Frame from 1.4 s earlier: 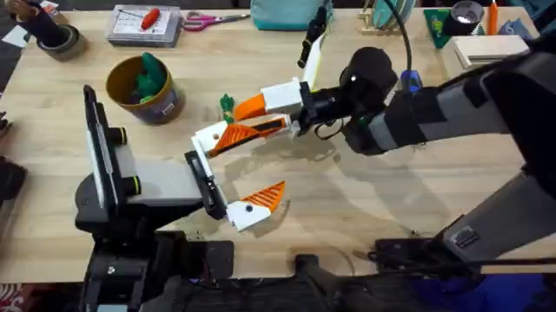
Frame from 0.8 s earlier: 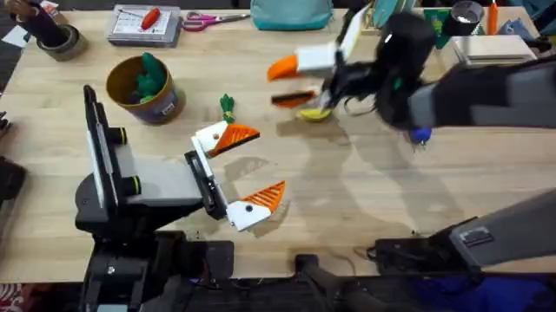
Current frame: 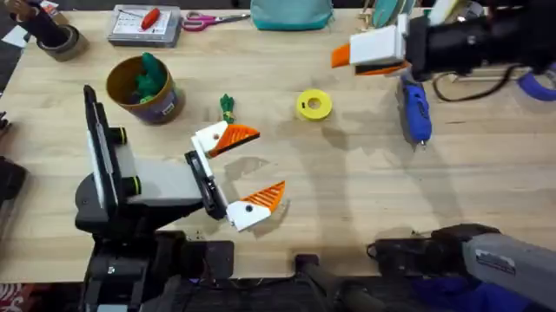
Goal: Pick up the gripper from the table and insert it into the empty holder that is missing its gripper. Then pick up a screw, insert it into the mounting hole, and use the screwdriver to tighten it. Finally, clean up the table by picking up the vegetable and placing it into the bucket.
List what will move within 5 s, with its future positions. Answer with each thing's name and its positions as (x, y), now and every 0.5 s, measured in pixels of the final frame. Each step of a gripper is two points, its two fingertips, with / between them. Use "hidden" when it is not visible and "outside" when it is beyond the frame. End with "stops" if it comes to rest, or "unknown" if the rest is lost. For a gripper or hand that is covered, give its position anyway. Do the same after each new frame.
right gripper: (332, 67)/(354, 74) (335, 90)/(356, 94) (338, 113)/(358, 114) (334, 129)/(354, 129) (321, 136)/(340, 133) (308, 140)/(327, 134) (295, 128)/(314, 122) (287, 125)/(306, 119) (284, 123)/(304, 117) (284, 121)/(303, 115) (282, 120)/(301, 113)

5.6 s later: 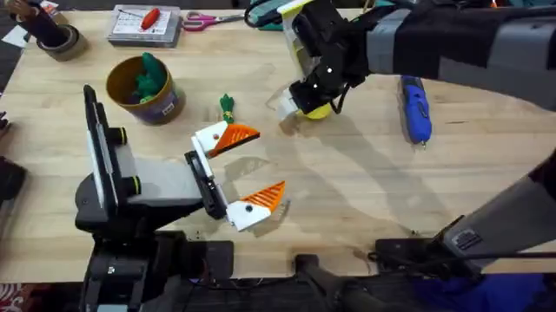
right gripper: (283, 120)/(302, 112) (286, 118)/(303, 110) (290, 115)/(304, 108) (294, 112)/(304, 107) (298, 109)/(304, 105) (300, 106)/(305, 103) (300, 103)/(304, 101) (312, 73)/(317, 70) (325, 42)/(330, 40) (302, 49)/(307, 45) (270, 64)/(274, 59)

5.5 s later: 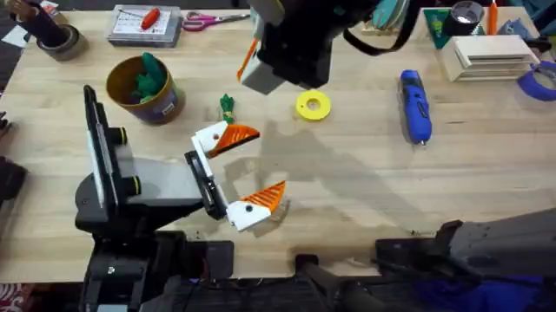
right gripper: (238, 80)/(242, 74) (233, 98)/(236, 92) (228, 117)/(231, 111) (214, 124)/(217, 118) (206, 127)/(208, 121) (203, 129)/(206, 123) (203, 131)/(206, 125) (204, 133)/(207, 127) stops

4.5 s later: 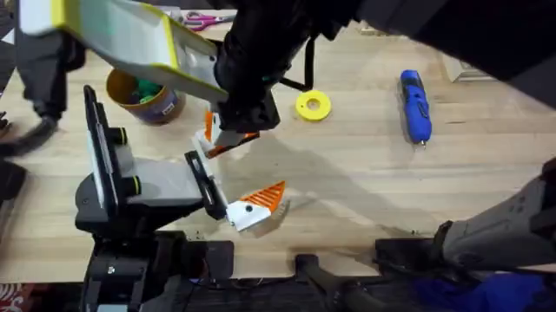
right gripper: (205, 136)/(208, 130) (206, 136)/(208, 130) (206, 137)/(209, 131) (207, 138)/(210, 132) (208, 138)/(210, 132) (208, 138)/(211, 132) (210, 139)/(212, 133) (211, 140)/(213, 133) (212, 140)/(214, 133) (215, 153)/(214, 122) (216, 172)/(209, 98)

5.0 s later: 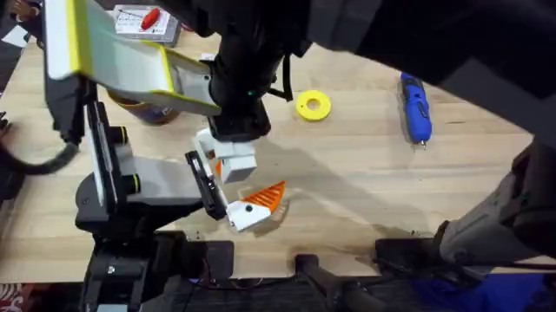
small black screw: hidden hidden (216, 136) (216, 136) (216, 136) (218, 140) (227, 159) stops
left gripper: (260, 134)/(285, 181) (260, 134)/(285, 181) (260, 134)/(285, 181) (260, 134)/(285, 181) (260, 134)/(285, 181) (262, 138)/(283, 177) (271, 154)/(273, 156) stops
right gripper: (216, 172)/(209, 98) (242, 119)/(240, 55) (284, 101)/(281, 46) (319, 141)/(313, 90) (328, 167)/(320, 116) (327, 165)/(319, 114) (327, 165)/(319, 114) (332, 133)/(354, 97) (404, 78)/(431, 73) (440, 59)/(476, 60) (425, 65)/(468, 64)

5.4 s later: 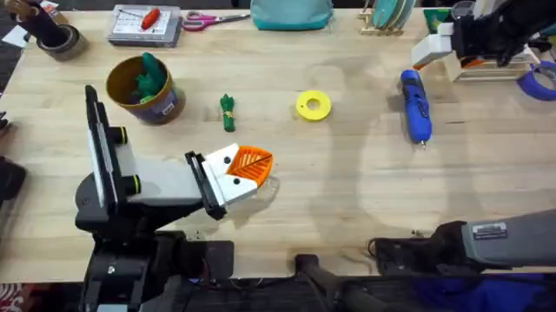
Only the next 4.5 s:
blue electric screwdriver: (416, 107) (416, 107) (416, 107) (416, 107) (416, 107) (416, 108) (416, 109) (430, 81) (450, 37) hidden
right gripper: (414, 69)/(461, 67) (405, 86)/(448, 82) (399, 96)/(440, 90) (395, 97)/(436, 92) (390, 99)/(432, 95) (392, 99)/(430, 95) (400, 97)/(425, 95) (418, 61)/(442, 61) (443, 8)/(467, 9) outside

